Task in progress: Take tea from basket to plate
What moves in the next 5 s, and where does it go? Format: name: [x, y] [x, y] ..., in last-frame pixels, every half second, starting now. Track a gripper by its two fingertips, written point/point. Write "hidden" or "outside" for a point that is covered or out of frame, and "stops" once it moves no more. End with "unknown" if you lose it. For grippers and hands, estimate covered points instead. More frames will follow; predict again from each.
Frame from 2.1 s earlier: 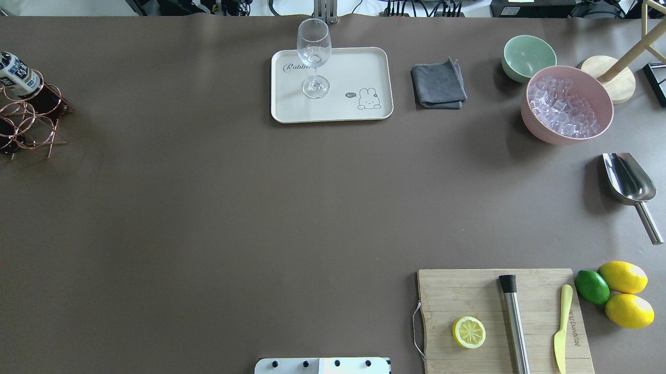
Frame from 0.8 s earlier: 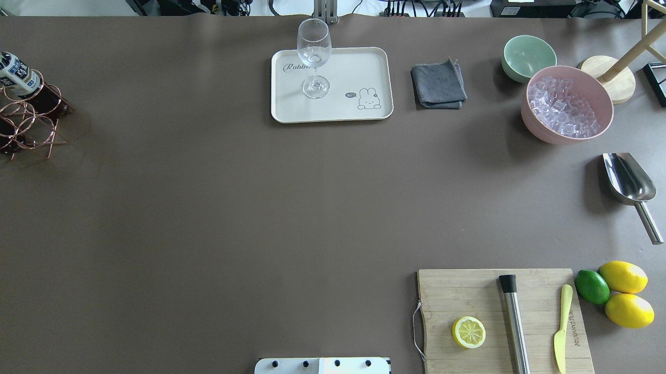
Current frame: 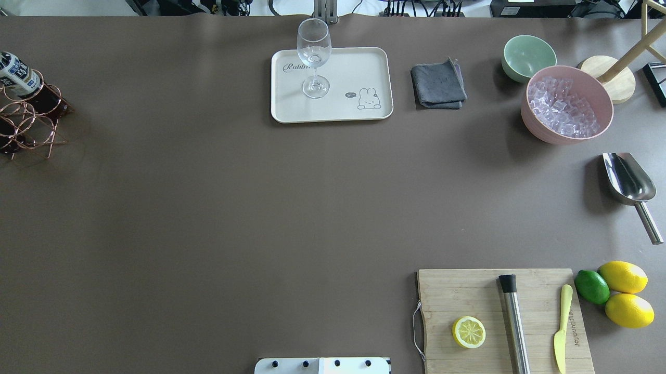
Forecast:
copper wire basket: [21, 114] [19, 118] [16, 125] [25, 117] [29, 116] [41, 112] [104, 130] [180, 153] [228, 174] [273, 201] [294, 212]
tea bottle with white cap: [28, 83] [26, 87] [24, 94] [35, 82] [40, 78] [57, 72] [133, 93] [224, 122] [276, 146] [321, 174] [339, 186]
tea bottle with white cap: [5, 135] [4, 140] [2, 151] [7, 136] [6, 135] [11, 123] [82, 139] [171, 162] [223, 184] [270, 212] [291, 225]
tea bottle with white cap: hidden hidden hidden hidden hidden hidden hidden [162, 125] [188, 141] [233, 172] [251, 186]
robot's left gripper: outside outside outside outside outside outside [29, 55]/[26, 67] [145, 92]/[142, 104] [214, 123]/[213, 135] [254, 148]/[253, 160] [272, 151]/[272, 163]
robot's right gripper: outside outside outside outside outside outside outside outside [656, 115]/outside [557, 97]/[585, 86] [437, 72]/[468, 60]

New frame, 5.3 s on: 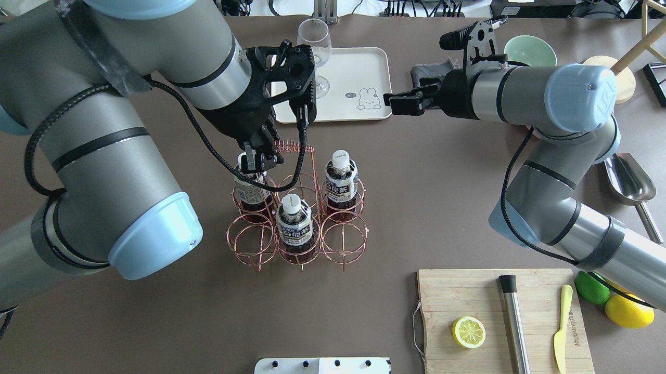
copper wire basket: [298, 211] [293, 206] [293, 206] [290, 202] [289, 204] [290, 206] [290, 206] [288, 206] [288, 205] stops
tea bottle with white cap: [296, 225] [292, 220] [291, 220] [287, 217] [287, 218] [288, 220] [288, 220] [286, 220] [285, 220] [278, 218] [279, 220]
robot's right gripper: [385, 95]/[418, 81] [374, 111]/[409, 94] [350, 133]/[388, 114] [328, 143]/[369, 124] [322, 157]/[363, 137] [319, 163]/[359, 143] [317, 167]/[357, 147] [323, 161]/[353, 145] [319, 158]/[349, 143] [311, 158]/[342, 143] [316, 164]/[344, 150]

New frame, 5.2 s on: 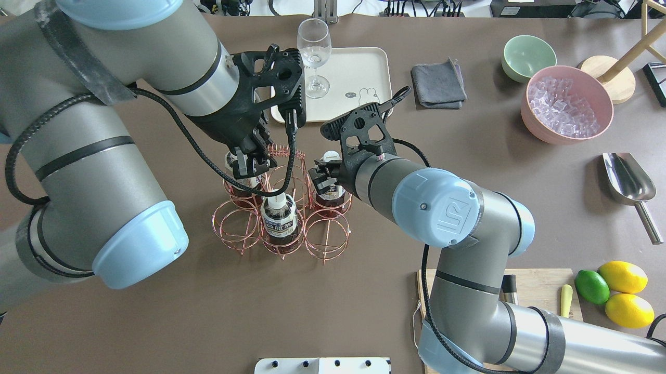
copper wire basket: [283, 206] [285, 204] [294, 204] [292, 204] [297, 199] [277, 171] [213, 139] [129, 112] [76, 94] [63, 84] [58, 77]
tea bottle with white cap: [330, 185] [333, 182] [342, 160] [355, 122] [411, 78] [447, 47] [429, 42] [395, 48] [373, 52] [368, 55] [364, 57]
tea bottle with white cap: [279, 220] [282, 219] [293, 217] [290, 219] [294, 215] [273, 186] [205, 149] [114, 119] [55, 98] [41, 88] [37, 81]
tea bottle with white cap: [242, 178] [242, 179] [245, 183] [245, 182] [254, 178] [230, 152] [162, 116] [79, 81] [27, 60] [18, 54] [18, 49]
robot's left gripper: [269, 155]/[269, 168] [269, 155]/[269, 168] [268, 155]/[268, 167] [267, 153]/[267, 166] [256, 144]/[256, 156] [212, 93]/[214, 106] [113, 50]/[115, 61] [12, 20]/[13, 32] outside outside outside
robot's right gripper: [322, 161]/[338, 153] [327, 149]/[342, 142] [343, 109]/[361, 102] [387, 28]/[407, 24] [457, 4]/[476, 0] outside outside [375, 10]/[390, 8] [371, 20]/[385, 18] [365, 24]/[382, 22] [353, 27]/[392, 21]

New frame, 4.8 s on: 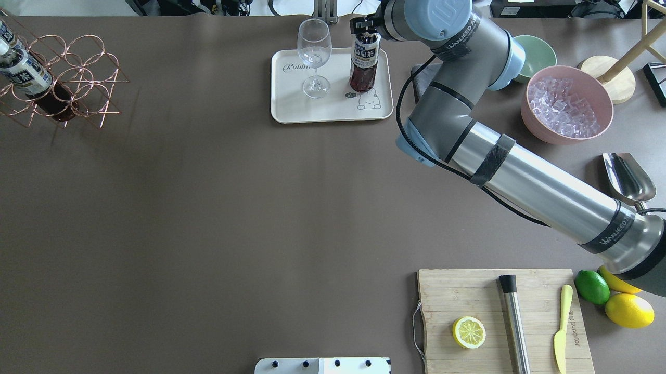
tea bottle with white cap: [18, 50] [19, 47] [21, 47] [22, 50] [22, 51] [22, 51] [22, 51] [21, 53] [22, 57] [23, 61] [23, 62]
robot's right gripper: [357, 26]/[388, 22] [355, 22]/[395, 16] [402, 1]/outside [522, 15]/[580, 0] [614, 85]/[665, 67] [664, 157]/outside outside outside outside stops

